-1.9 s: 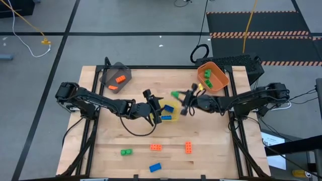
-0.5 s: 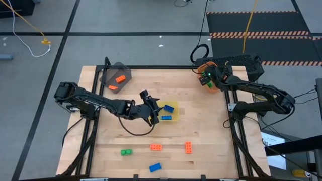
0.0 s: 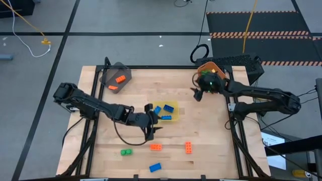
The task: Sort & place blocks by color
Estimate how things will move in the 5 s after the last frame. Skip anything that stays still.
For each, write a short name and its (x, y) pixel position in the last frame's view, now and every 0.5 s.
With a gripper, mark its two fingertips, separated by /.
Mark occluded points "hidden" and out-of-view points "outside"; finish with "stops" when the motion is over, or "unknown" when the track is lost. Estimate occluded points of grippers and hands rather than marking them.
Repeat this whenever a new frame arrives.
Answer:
orange block: (156, 147) (156, 147) (156, 147) (153, 139) (144, 117) (135, 96) hidden (119, 80) (116, 82) stops
robot's left gripper: (162, 119)/(163, 127) (157, 136)/(157, 144) (156, 143)/(155, 151) (155, 141)/(155, 149) (157, 142)/(158, 146) (141, 102)/(144, 106) (120, 78)/(124, 81) (112, 74)/(116, 75) (111, 75)/(118, 78) (120, 78)/(128, 82) (153, 94)/(155, 99)
robot's right gripper: (190, 87)/(194, 81) (187, 102)/(190, 95) (187, 107)/(189, 99) (187, 106)/(189, 98) (187, 106)/(189, 98) (183, 100)/(186, 92) (183, 100)/(185, 92) (184, 101)/(186, 93) (184, 102)/(187, 94) (184, 102)/(187, 94) (188, 113)/(189, 105)

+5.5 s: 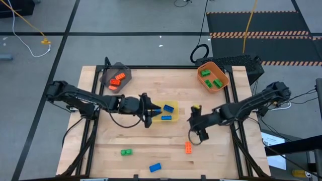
orange block: (188, 147) (188, 147) (188, 147) (188, 146) (189, 145) (187, 142) (177, 132) (168, 123) (164, 117) (163, 114) (163, 111)
robot's left gripper: (161, 108)/(162, 112) (159, 115)/(160, 119) (159, 107)/(159, 111) (152, 109)/(152, 113) (149, 117)/(149, 121) (149, 118)/(148, 122) (149, 118)/(149, 123) (152, 118)/(151, 124) (154, 104)/(155, 119) (159, 105)/(159, 120) (159, 105)/(159, 120)
robot's right gripper: (189, 129)/(187, 120) (190, 143)/(187, 135) (186, 145)/(192, 139) (186, 150)/(193, 147) (186, 148)/(194, 146) (193, 145)/(196, 142) (183, 134)/(185, 130) (166, 124)/(167, 120) (163, 117)/(163, 112) (162, 112)/(163, 108) (162, 112)/(163, 107)

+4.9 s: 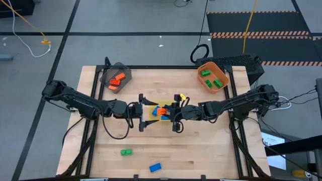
orange block: (163, 111) (163, 111) (161, 112) (161, 111) (161, 111) (159, 107) (150, 97) (131, 77) (121, 76) (123, 73) (124, 74)
robot's left gripper: (159, 105)/(159, 120) (159, 105)/(159, 120) (159, 103)/(160, 118) (161, 102)/(163, 117) (162, 107)/(163, 114) (161, 106)/(162, 111) (154, 94)/(156, 99) (134, 73)/(138, 76) (120, 66)/(124, 68) (122, 69)/(128, 72) (130, 70)/(137, 75)

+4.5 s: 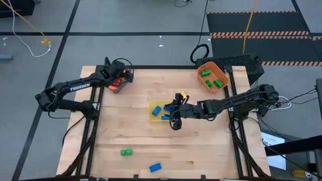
robot's left gripper: (122, 69)/(128, 72) (130, 70)/(137, 75) (141, 104)/(143, 110) (141, 130)/(142, 136) (143, 133)/(142, 139) (149, 129)/(147, 137) (139, 135)/(138, 141) (126, 144)/(127, 149) (123, 147)/(124, 158) (124, 146)/(125, 155) (126, 145)/(127, 149)
robot's right gripper: (164, 113)/(165, 105) (165, 113)/(166, 104) (166, 110)/(167, 102) (166, 117)/(166, 109) (163, 116)/(163, 108) (165, 117)/(165, 108) (169, 122)/(168, 114) (172, 124)/(172, 116) stops

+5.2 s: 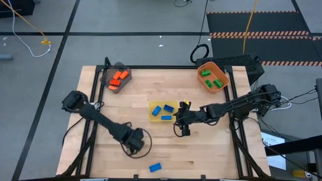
green block: hidden (149, 124) (160, 115) (162, 112) (165, 109) (165, 108) (169, 102) (181, 89) hidden hidden hidden
robot's left gripper: (131, 140)/(132, 144) (148, 124)/(149, 128) (159, 115)/(160, 119) (163, 109)/(164, 115) (164, 108)/(165, 113) (165, 107)/(166, 112) (163, 102)/(165, 109) (161, 102)/(163, 108) (160, 105)/(161, 112) stops
robot's right gripper: (173, 123)/(173, 115) (165, 120)/(165, 112) (163, 116)/(163, 108) (162, 111)/(163, 103) (162, 111)/(163, 102) (162, 109)/(163, 104) (165, 107)/(166, 103) (181, 86)/(183, 83) (200, 68)/(203, 65) (209, 70)/(212, 68) (208, 72)/(214, 68)

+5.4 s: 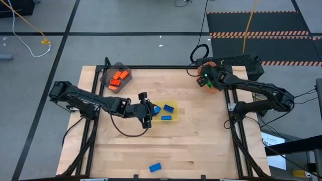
robot's left gripper: (157, 106)/(158, 112) (154, 125)/(154, 132) (154, 149)/(154, 156) (157, 158)/(158, 165) (149, 158)/(151, 164) (150, 154)/(151, 161) (157, 154)/(158, 162) (156, 163)/(156, 170) (154, 164)/(155, 171) (152, 159)/(154, 165) (154, 151)/(155, 156)
robot's right gripper: (204, 73)/(211, 68) (186, 91)/(189, 83) (184, 113)/(185, 103) (183, 113)/(184, 103) (184, 108)/(186, 99) (184, 108)/(186, 98) (184, 112)/(185, 102) stops

